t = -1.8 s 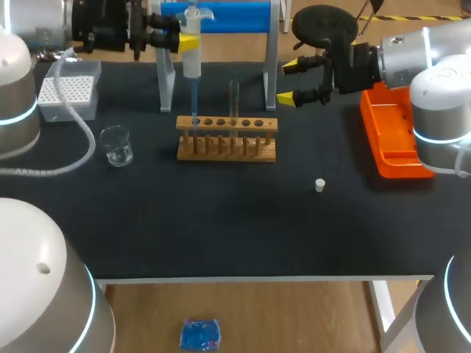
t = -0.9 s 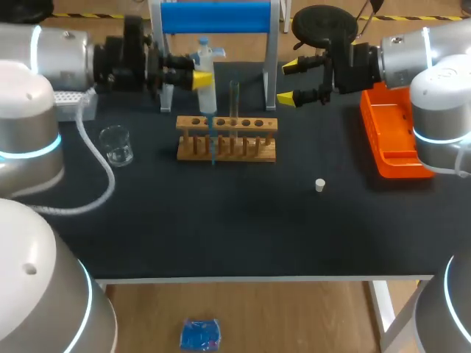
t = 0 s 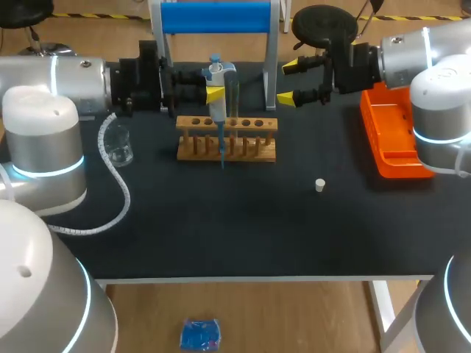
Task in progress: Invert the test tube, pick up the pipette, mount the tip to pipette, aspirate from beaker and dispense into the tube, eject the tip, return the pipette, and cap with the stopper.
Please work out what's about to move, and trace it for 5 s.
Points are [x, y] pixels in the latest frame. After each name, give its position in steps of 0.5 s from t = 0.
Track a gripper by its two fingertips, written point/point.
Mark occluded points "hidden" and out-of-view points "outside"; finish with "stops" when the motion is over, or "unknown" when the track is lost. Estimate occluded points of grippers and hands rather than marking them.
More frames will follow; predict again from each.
white and blue pipette: [217, 99] [222, 100] [224, 100] [224, 100] [224, 100] [224, 100] [224, 100] [224, 100] [224, 100] [224, 99] [227, 97]
robot's left gripper: [223, 80]/[225, 89] [231, 84]/[232, 93] [231, 83]/[232, 91] stops
robot's right gripper: [276, 98]/[280, 73] [276, 98]/[280, 73] [277, 98]/[281, 73] [280, 119]/[274, 88] [239, 130]/[235, 99] [216, 121]/[214, 94] [211, 120]/[210, 95] [208, 116]/[207, 99] [205, 111]/[205, 103] stops

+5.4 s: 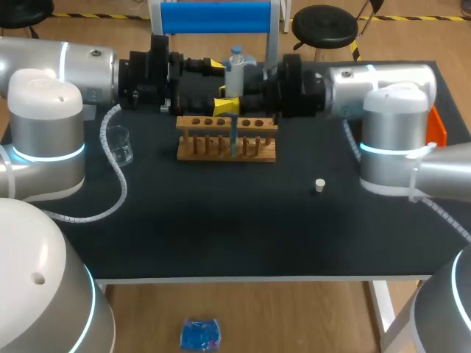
white and blue pipette: [235, 88] [305, 48] [388, 41] [435, 55] [445, 65] stops
clear pipette tip: [233, 150] [293, 118] [368, 108] [407, 118] [414, 126] stops
robot's left gripper: [229, 72]/[233, 102] [229, 72]/[233, 102] [229, 72]/[233, 102] [229, 72]/[233, 102] [229, 72]/[233, 102] [229, 72]/[233, 102] [229, 72]/[233, 102] [273, 38]/[277, 67] [351, 8]/[358, 33] [388, 8]/[398, 33] [395, 11]/[404, 37]
robot's right gripper: [216, 102]/[216, 94] [283, 65]/[282, 56] [371, 51]/[370, 43] [423, 68]/[422, 59] [426, 76]/[424, 68] stops

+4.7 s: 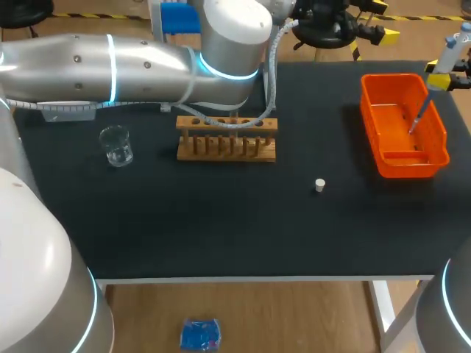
clear pipette tip: [414, 126] [414, 126] [414, 126] [414, 126] [414, 126] [414, 126] [414, 126] [414, 126] [414, 127] [412, 130] [405, 143]
robot's left gripper: [389, 8]/[399, 33] [405, 9]/[413, 34] [436, 17]/[438, 22] [443, 18]/[443, 18] [456, 25]/[456, 25] [457, 27]/[457, 27] [457, 20]/[457, 20] [459, 25]/[459, 25] [457, 31]/[457, 31] [456, 35]/[456, 35] [455, 40]/[455, 40]

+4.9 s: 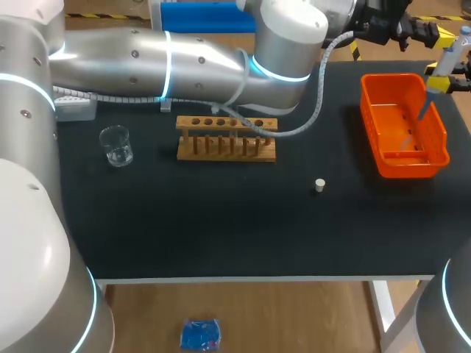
robot's left gripper: [455, 39]/[455, 39] [456, 36]/[456, 36] [449, 24]/[449, 24] [428, 23]/[431, 36] [394, 40]/[402, 68] [393, 41]/[401, 70] [333, 62]/[339, 94] [274, 81]/[281, 112] [261, 87]/[269, 118] stops

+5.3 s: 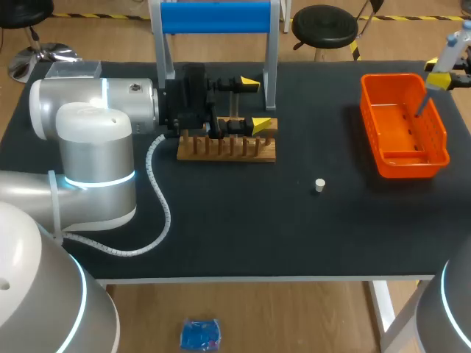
white and blue pipette: [445, 64] [395, 83] [330, 112] [301, 120] [279, 118] [269, 115] [265, 113] [262, 113] stops
robot's left gripper: [260, 88]/[270, 119] [260, 88]/[269, 119] [260, 88]/[269, 119] [260, 88]/[269, 119] [260, 88]/[269, 119] [260, 87]/[270, 119] [261, 86]/[270, 118] [260, 88]/[270, 119] [260, 89]/[269, 120] [262, 96]/[267, 112] [264, 99]/[266, 108]
robot's right gripper: [425, 76]/[423, 68] [376, 98]/[373, 89] [312, 127]/[309, 118] [281, 136]/[278, 127] [262, 134]/[259, 126] [249, 129]/[247, 120] [247, 127]/[245, 118] [243, 128]/[241, 118] [242, 128]/[240, 119] [242, 128]/[240, 119] [243, 135]/[238, 111]

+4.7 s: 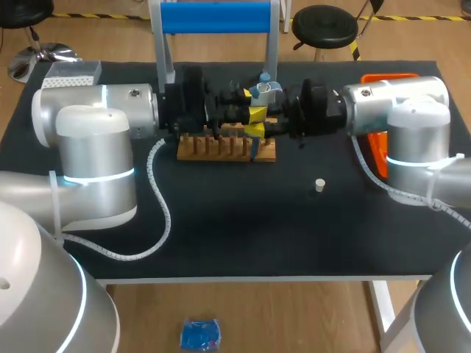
white and blue pipette: [260, 112] [259, 111] [262, 108] [265, 106] [267, 103] [267, 103] [267, 103] [267, 103] [267, 103] [253, 94] [224, 75]
robot's left gripper: [264, 99]/[266, 108] [264, 99]/[266, 108] [265, 99]/[267, 107] [269, 94]/[272, 102] [271, 90]/[274, 98] [271, 90]/[274, 99] [271, 90]/[274, 99] [271, 90]/[274, 99] [271, 90]/[274, 99] [265, 85]/[268, 93] [213, 59]/[219, 65]
robot's right gripper: [242, 128]/[240, 118] [244, 139]/[237, 107] [263, 129]/[258, 97] [331, 122]/[329, 90] [346, 121]/[345, 90] [345, 114]/[346, 82] [298, 60]/[304, 29] [261, 45]/[271, 17] [253, 47]/[263, 18] stops

